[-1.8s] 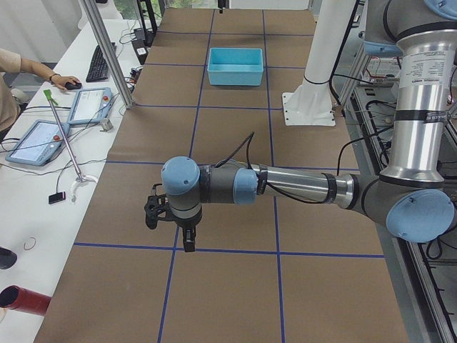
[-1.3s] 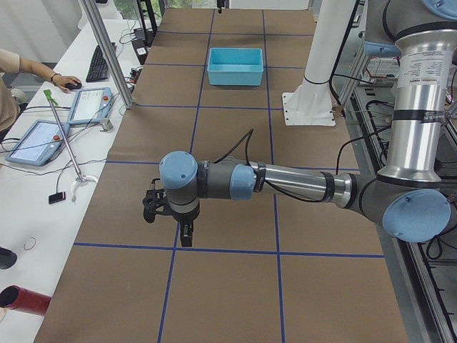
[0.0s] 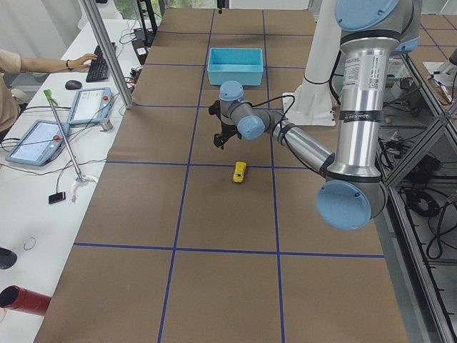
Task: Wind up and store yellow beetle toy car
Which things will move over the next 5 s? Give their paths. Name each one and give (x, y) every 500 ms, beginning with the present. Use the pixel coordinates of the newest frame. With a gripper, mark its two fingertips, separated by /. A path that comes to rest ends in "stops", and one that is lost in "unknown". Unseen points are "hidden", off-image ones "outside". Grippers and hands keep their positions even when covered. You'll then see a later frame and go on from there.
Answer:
yellow beetle toy car: (239, 171) (239, 171) (239, 171) (239, 171) (239, 171) (239, 171) (239, 171) (239, 171) (239, 171) (239, 171) (229, 172)
robot's left gripper: (222, 149)/(238, 139) (229, 149)/(248, 147) (233, 156)/(252, 158) (236, 155)/(254, 159) (234, 159)/(252, 163) (232, 160)/(249, 164) (231, 163)/(247, 167) (231, 164)/(247, 168) (231, 165)/(246, 168) (235, 166)/(245, 168) (228, 166)/(238, 168)

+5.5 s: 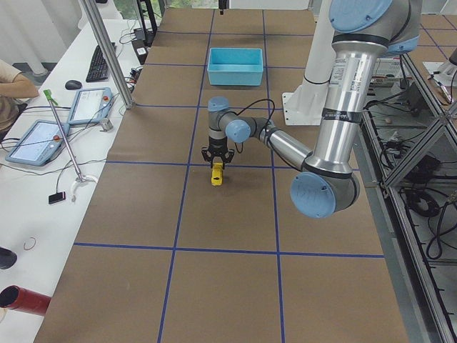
yellow beetle toy car: (217, 174) (210, 169) (203, 165) (200, 162) (202, 161) (204, 159) (204, 160) (204, 160) (205, 162) (206, 163) (207, 166)
robot's left gripper: (213, 168)/(224, 169) (195, 162)/(205, 163) (193, 158)/(203, 159) (196, 157)/(206, 158) (198, 155)/(208, 155) (201, 153)/(211, 154) (201, 152)/(211, 153) (201, 153)/(211, 155) (201, 155)/(211, 156) (202, 158)/(212, 159) (204, 160)/(213, 162)

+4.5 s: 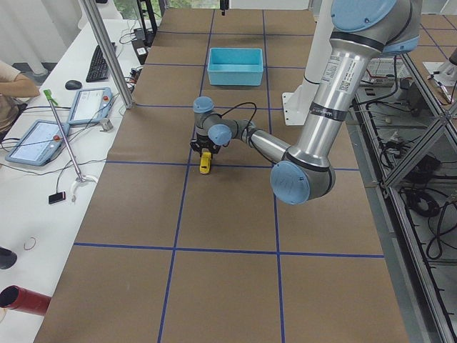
yellow beetle toy car: (206, 163) (207, 166) (207, 169) (208, 171) (208, 174) (208, 178) (208, 182) (209, 185) (210, 189) hidden hidden
robot's left gripper: (202, 158)/(212, 159) (203, 160)/(213, 161) (204, 163)/(214, 164) (205, 165)/(215, 167) (205, 167)/(215, 169) (205, 171)/(215, 172) (205, 175)/(215, 176) (206, 179)/(216, 181) (208, 183)/(218, 185) (208, 186)/(218, 188) (205, 184)/(221, 188)

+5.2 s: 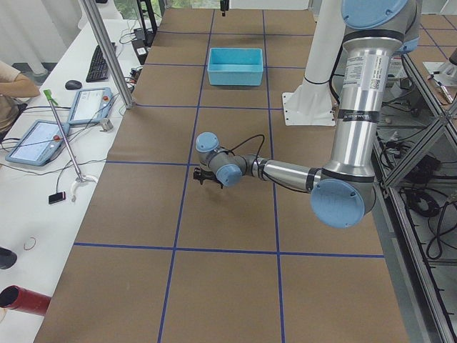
robot's left gripper: (203, 184)/(222, 188) (203, 184)/(221, 187) (202, 184)/(221, 188) (196, 187)/(215, 190) (174, 205)/(196, 199) (170, 227)/(182, 204) (178, 237)/(185, 212) (185, 244)/(191, 219) (187, 247)/(193, 221) (188, 249)/(194, 223) (190, 251)/(196, 225)
robot's right gripper: (225, 15)/(228, 9) (225, 15)/(228, 10) (225, 16)/(228, 10) (225, 15)/(227, 10) (223, 18)/(224, 12) (218, 22)/(215, 16) (228, 33)/(218, 28) (235, 51)/(220, 48) (242, 68)/(227, 67) (247, 81)/(231, 79) (248, 88)/(233, 87)

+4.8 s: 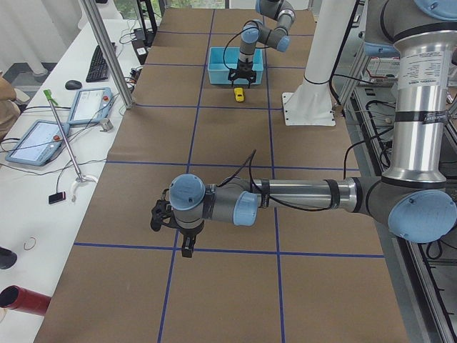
yellow beetle toy car: (239, 94) (239, 94) (239, 94) (239, 94) (239, 94) (239, 94) (238, 93) (238, 92) (237, 82) (237, 70) (237, 57)
robot's right gripper: (248, 87)/(233, 85) (248, 88)/(234, 87) (247, 88)/(232, 87) (245, 91)/(231, 89) (245, 92)/(231, 90) (246, 93)/(232, 91) (243, 94)/(236, 93) (243, 94)/(235, 93) (236, 75)/(228, 74) (237, 58)/(229, 57) (240, 53)/(233, 52)

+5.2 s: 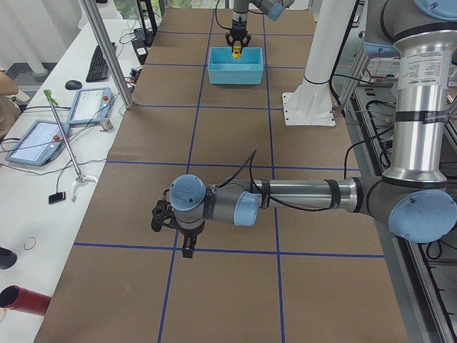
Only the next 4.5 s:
yellow beetle toy car: (236, 52) (235, 59) (235, 63) (235, 66) stops
robot's right gripper: (241, 52)/(233, 51) (239, 57)/(232, 56) (238, 66)/(231, 65) (241, 67)/(231, 66) (244, 61)/(230, 60) (232, 40)/(219, 35) (221, 17)/(215, 10) (224, 7)/(223, 0) (226, 3)/outside (227, 4)/outside

